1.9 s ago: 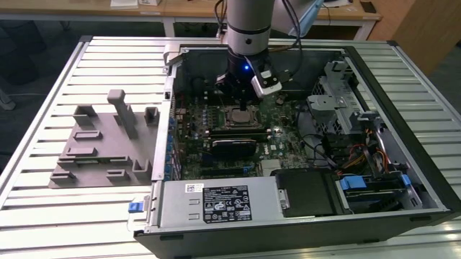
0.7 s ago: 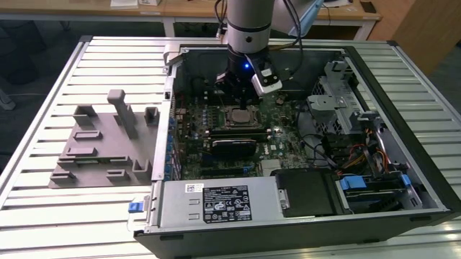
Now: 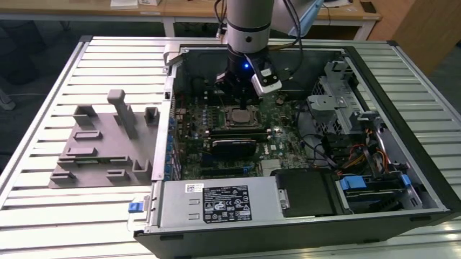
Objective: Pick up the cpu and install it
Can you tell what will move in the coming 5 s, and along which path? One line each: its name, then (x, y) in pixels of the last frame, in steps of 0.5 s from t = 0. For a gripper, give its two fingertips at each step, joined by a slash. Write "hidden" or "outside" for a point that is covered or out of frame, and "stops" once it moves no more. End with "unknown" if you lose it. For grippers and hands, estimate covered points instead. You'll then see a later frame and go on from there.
gripper: (242, 110)/(242, 110) (240, 110)/(240, 110) (237, 110)/(237, 110) (234, 110)/(233, 110) (229, 110)/(229, 110) (226, 110)/(225, 110) (221, 110)/(221, 110) (218, 110)/(218, 110) (216, 110)/(215, 110) (214, 109)/(213, 109) (213, 103)/(213, 103)

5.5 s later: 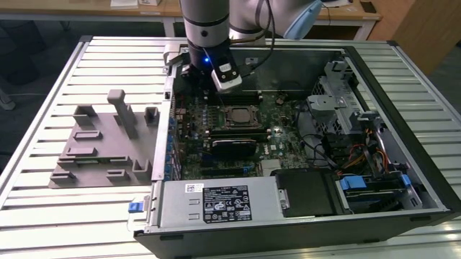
metal CPU socket lever: (220, 97) (220, 97) (220, 97) (220, 97) (220, 97) (220, 97) (220, 97) (222, 96) (226, 95) (233, 99) (238, 101)
gripper: (214, 101)/(213, 101) (213, 100)/(213, 100) (212, 97)/(212, 97) (212, 96)/(212, 96) (212, 96)/(212, 96) (211, 93)/(211, 93) (211, 93)/(211, 93) (215, 93)/(214, 93) (220, 94)/(220, 94) (225, 95)/(224, 95) (229, 96)/(229, 96)

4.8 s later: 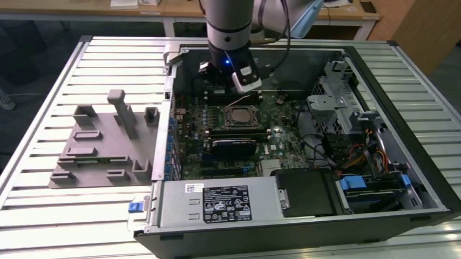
gripper: (227, 96)/(227, 96) (232, 96)/(231, 96) (237, 97)/(236, 97) (239, 98)/(239, 98) stops

